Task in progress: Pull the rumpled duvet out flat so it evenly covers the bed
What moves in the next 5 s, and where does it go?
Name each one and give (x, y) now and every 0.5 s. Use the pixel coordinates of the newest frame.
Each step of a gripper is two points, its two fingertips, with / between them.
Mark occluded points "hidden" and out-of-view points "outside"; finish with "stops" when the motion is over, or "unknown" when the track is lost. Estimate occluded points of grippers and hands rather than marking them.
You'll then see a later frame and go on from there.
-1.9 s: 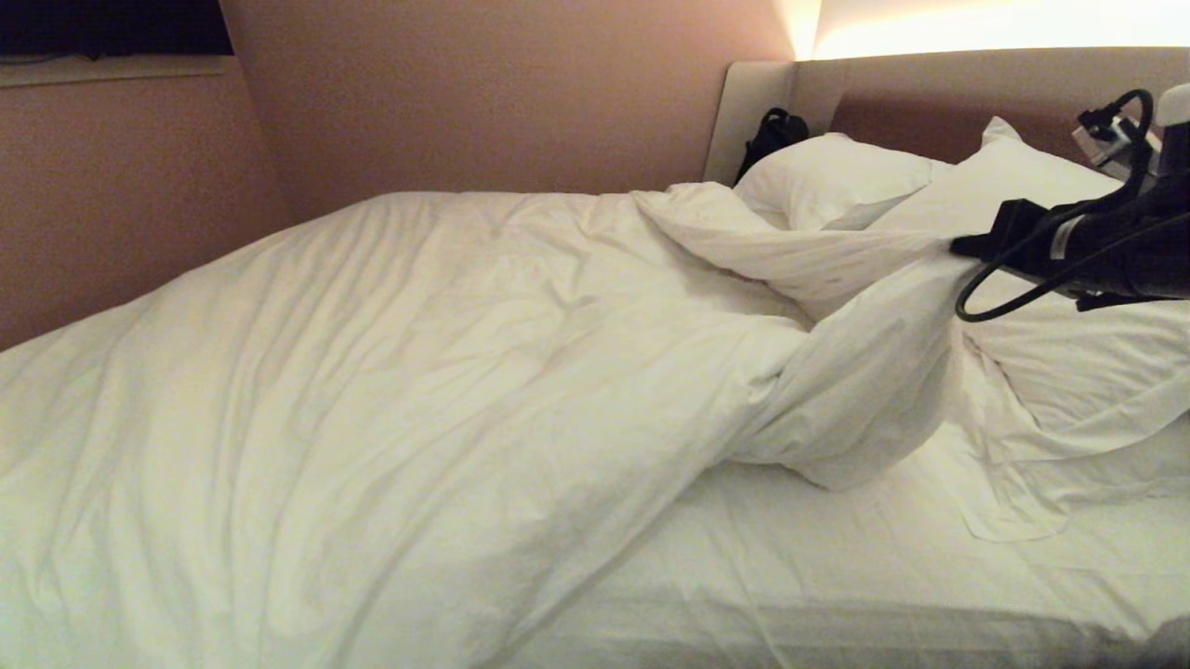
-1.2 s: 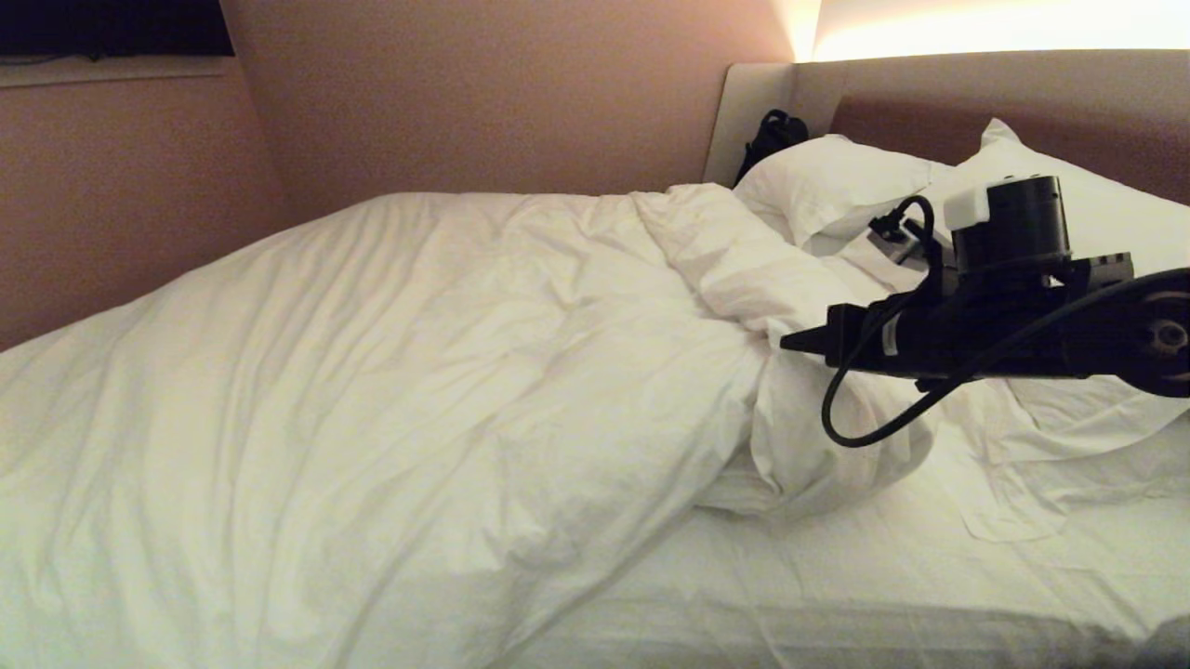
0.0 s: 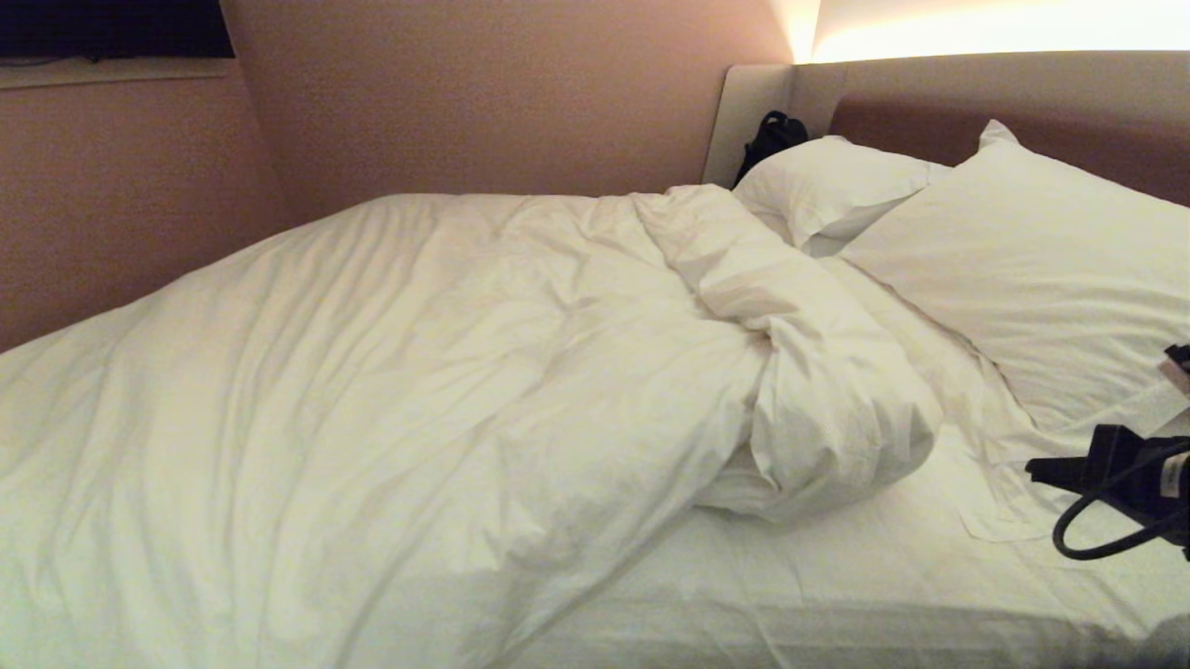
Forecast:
robot's right gripper: (1024, 470)/(1025, 471) (960, 496)/(960, 496) (885, 504)/(919, 515) (863, 450)/(918, 463) (823, 453)/(882, 463) (795, 435)/(853, 448) (793, 454)/(835, 462) (813, 450)/(819, 452) (838, 419)/(845, 420) (903, 321)/(908, 322) (941, 251)/(945, 253)

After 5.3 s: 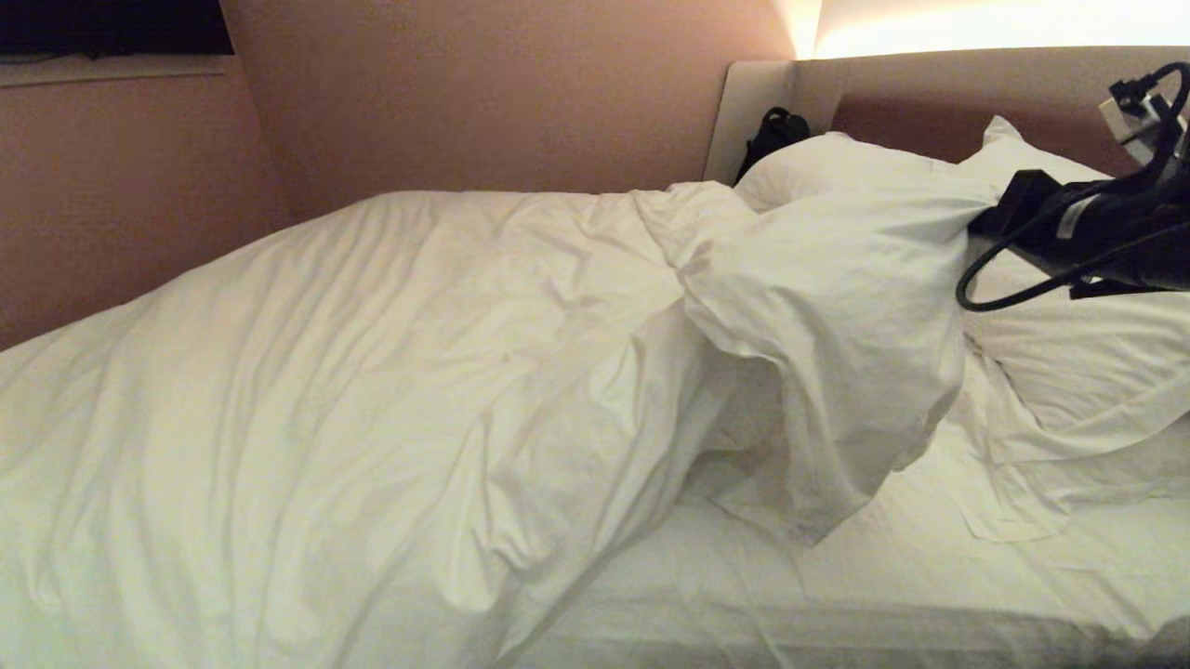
white duvet: (465, 416) (488, 403) (510, 390) (505, 425) (494, 431) stops
robot's right gripper: (955, 218)/(959, 220) (1010, 123)/(1013, 125) (1033, 107)/(1035, 109) (973, 245)/(975, 245) (889, 293)/(890, 293) (804, 305)/(812, 307) (782, 330)/(827, 343) (850, 268)/(917, 293) (1027, 431)/(1028, 431) (1058, 476)/(1059, 476) (1008, 487)/(1009, 487)

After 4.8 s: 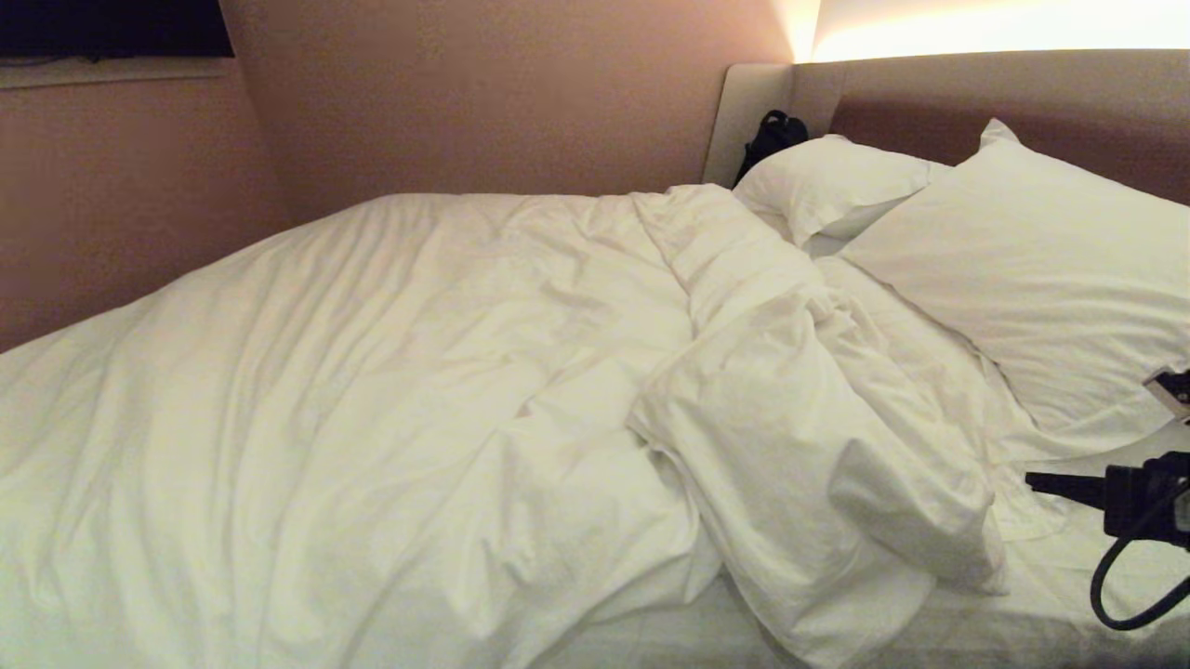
white duvet: (493, 435) (493, 435) (493, 435) (493, 435) (492, 435) (489, 435) (486, 435) (484, 435) (489, 435) (517, 432) (556, 426)
robot's right gripper: (1027, 479)/(1027, 479) (983, 491)/(1007, 490) (972, 511)/(1010, 505) (986, 520)/(1024, 502) (977, 527)/(1012, 501) (941, 528)/(971, 498) (892, 533)/(920, 495) (879, 525)/(898, 506) (894, 509)/(895, 508) (934, 446)/(935, 445) (1032, 235)/(1033, 235)

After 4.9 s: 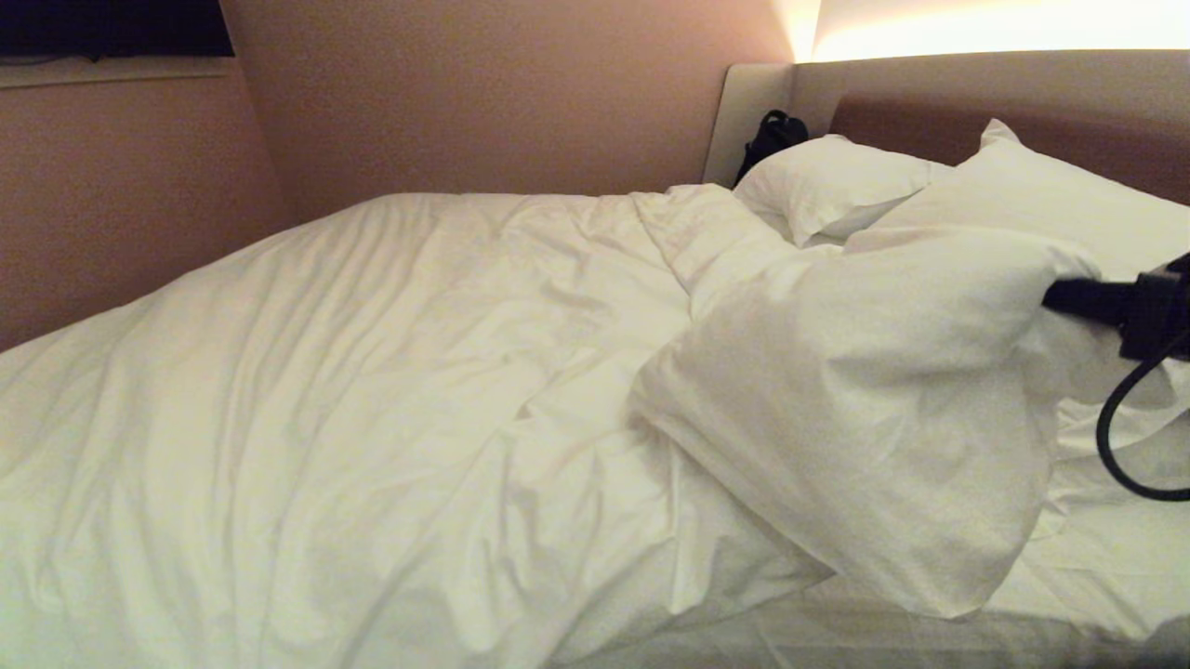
white duvet: (548, 429) (578, 418) (593, 426) (587, 438) (576, 443) (565, 444) (547, 444) (526, 443) stops
robot's right gripper: (1003, 287)/(1004, 287) (1073, 204)/(1073, 205) (1184, 227)/(1184, 229) outside outside outside outside (1176, 535)/outside outside outside (1096, 569)/(1096, 569)

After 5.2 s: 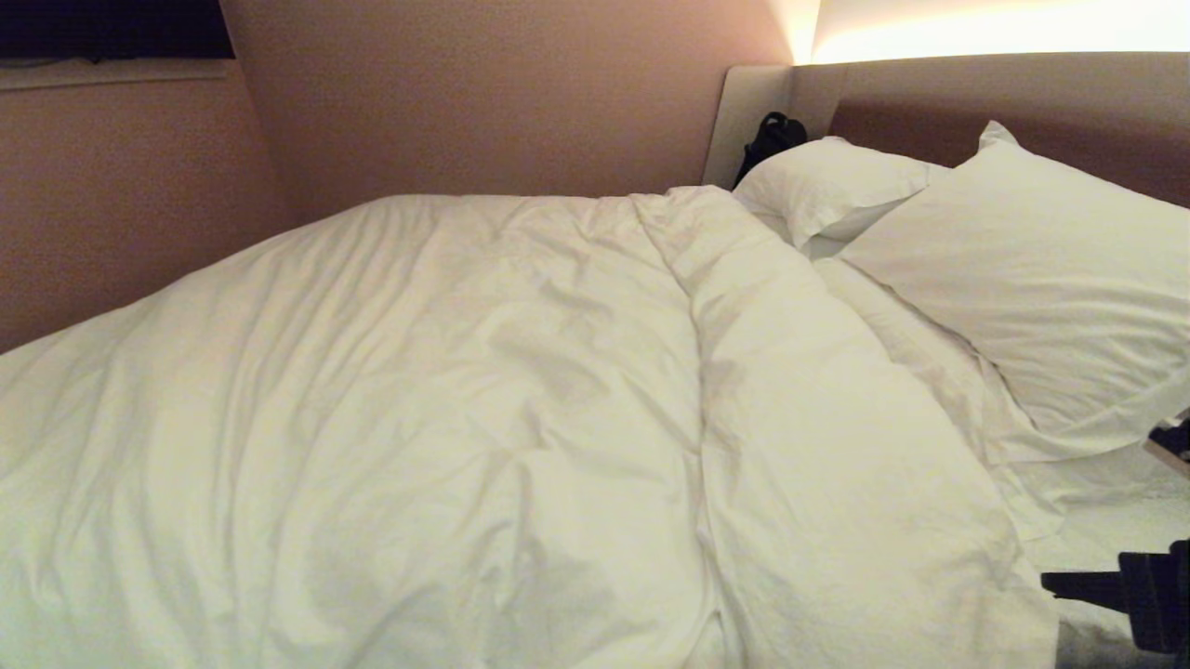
robot's right gripper: (1042, 582)/(1043, 582) (949, 602)/(949, 602) (892, 620)/(893, 620) (815, 595)/(815, 595) (773, 552)/(773, 552) (832, 529)/(833, 529) (1064, 482)/(1064, 482) outside outside stops

